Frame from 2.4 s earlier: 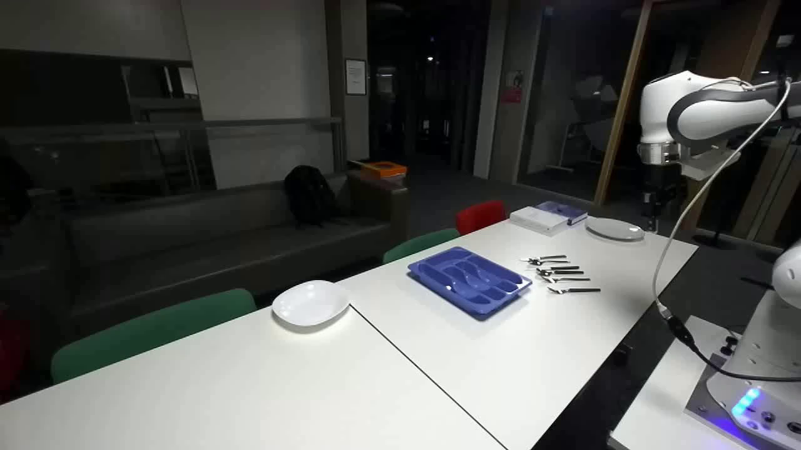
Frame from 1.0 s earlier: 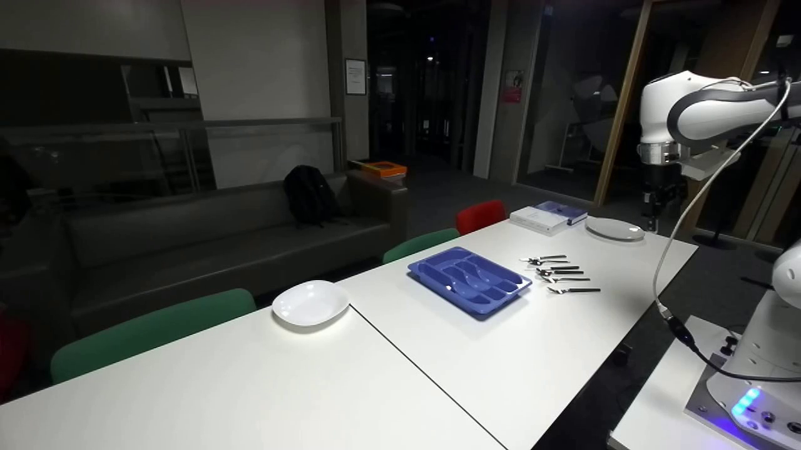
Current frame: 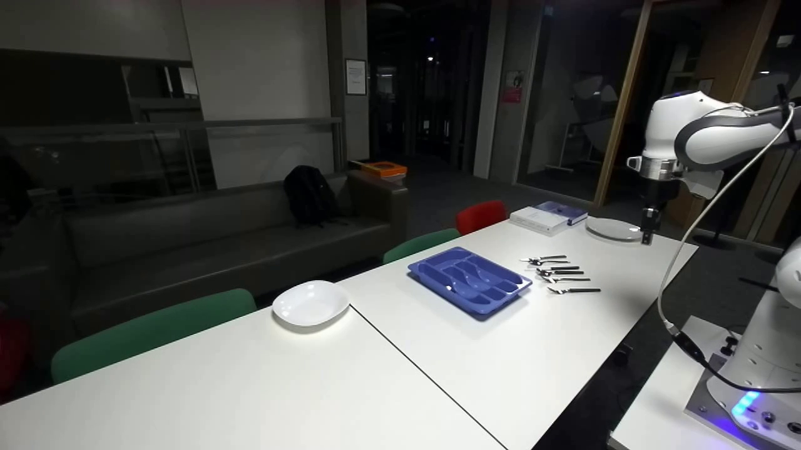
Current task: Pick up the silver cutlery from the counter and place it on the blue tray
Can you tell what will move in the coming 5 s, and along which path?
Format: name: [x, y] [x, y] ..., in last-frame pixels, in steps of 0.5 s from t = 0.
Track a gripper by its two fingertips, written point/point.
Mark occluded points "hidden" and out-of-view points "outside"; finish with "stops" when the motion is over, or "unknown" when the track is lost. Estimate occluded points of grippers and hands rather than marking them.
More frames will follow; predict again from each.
gripper: [653, 229]/[645, 243] [652, 234]/[656, 246] [663, 247]/[668, 256] [655, 255]/[658, 265] [653, 254]/[656, 264] [622, 258]/[627, 270] [608, 268]/[617, 281] [599, 273]/[610, 285] [598, 276]/[612, 288] [596, 281]/[609, 292] [591, 286]/[603, 297]

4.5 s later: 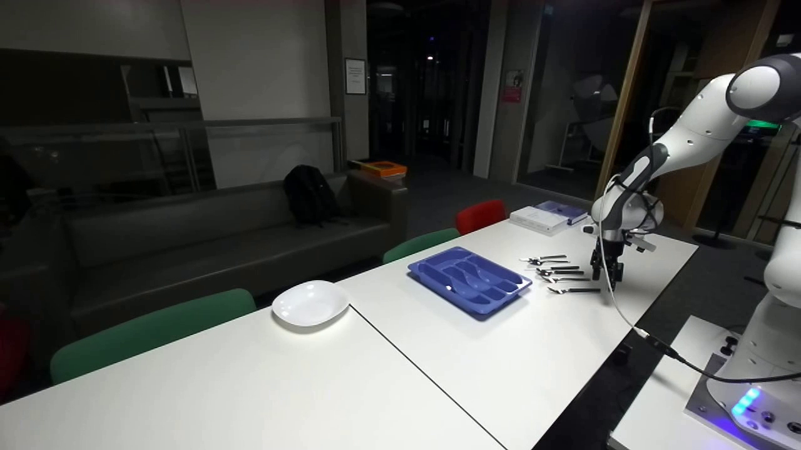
gripper: [596, 280]/[610, 292] [591, 286]/[603, 297] [591, 286]/[603, 297] [591, 286]/[603, 297] [590, 283]/[603, 294] [591, 277]/[605, 289] [588, 278]/[603, 289] [585, 283]/[599, 294] [583, 291]/[597, 301] [579, 290]/[593, 300] [581, 296]/[586, 300]

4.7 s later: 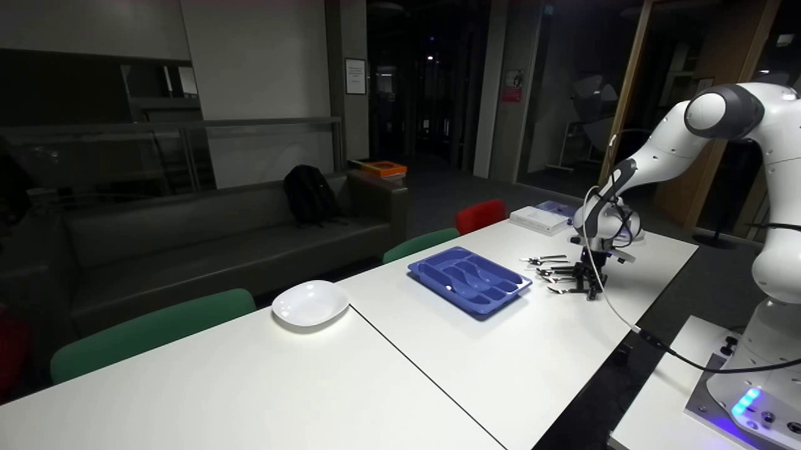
gripper: [579, 293]/[590, 300] [582, 298]/[584, 299] [578, 293]/[578, 293] [566, 274]/[566, 274] [564, 268]/[564, 268] [565, 264]/[569, 267] [571, 262]/[584, 271] [576, 265]/[592, 275] [581, 270]/[597, 280] [583, 279]/[600, 289] [580, 282]/[595, 294]

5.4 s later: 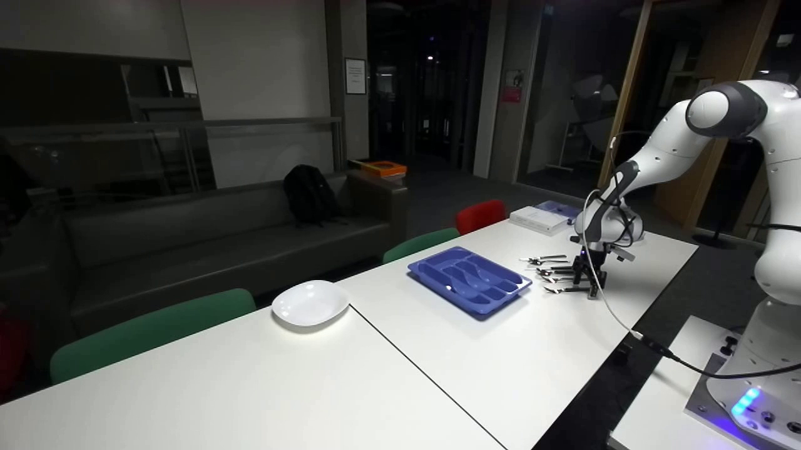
silver fork: [571, 290] [571, 290] [567, 287] [565, 282] [560, 271] [548, 263] [537, 260] [533, 261] [529, 261] [524, 261] [519, 261]
gripper: [577, 285]/[591, 297] [576, 287]/[585, 295] [577, 288]/[579, 289] [577, 284]/[578, 286] [573, 269]/[574, 271] [560, 264]/[560, 266] [546, 263]/[546, 265] [544, 266]/[544, 267] [544, 266]/[544, 268] [542, 266]/[541, 267] [533, 264]/[532, 266]

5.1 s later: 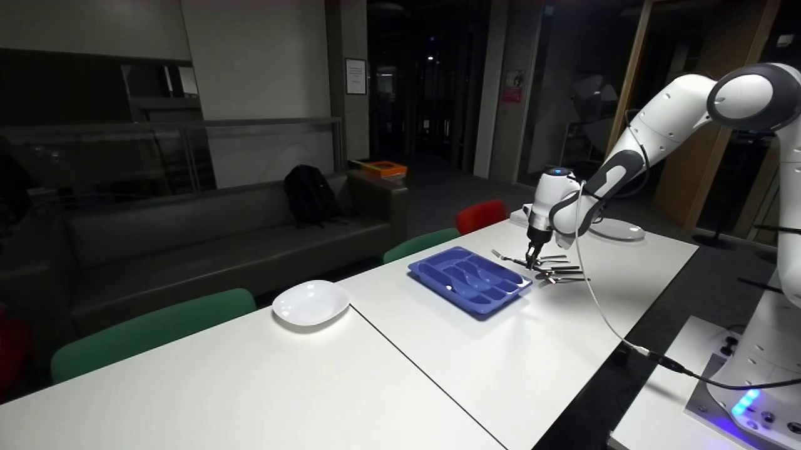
silver fork: [518, 261] [510, 262] [506, 260] [505, 262] [502, 263] [501, 264] [500, 266] [499, 268] [499, 272] stops
gripper: [530, 266]/[529, 268] [520, 267]/[519, 269] [514, 265]/[513, 267] [512, 266]/[510, 268] [508, 267]/[507, 268] [505, 270]/[504, 271] [506, 271]/[504, 273] [506, 274]/[505, 275] [509, 272]/[502, 277] [510, 261]/[496, 270] [506, 249]/[494, 259]

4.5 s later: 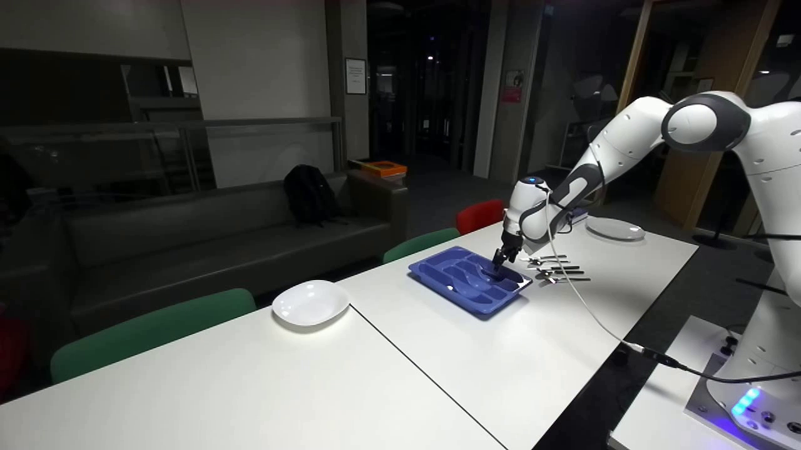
gripper: [510, 262]/[496, 272] [506, 249]/[494, 259] [514, 250]/[510, 263] [530, 252]/[534, 265] [544, 256]/[554, 269] [555, 260]/[566, 272] stops

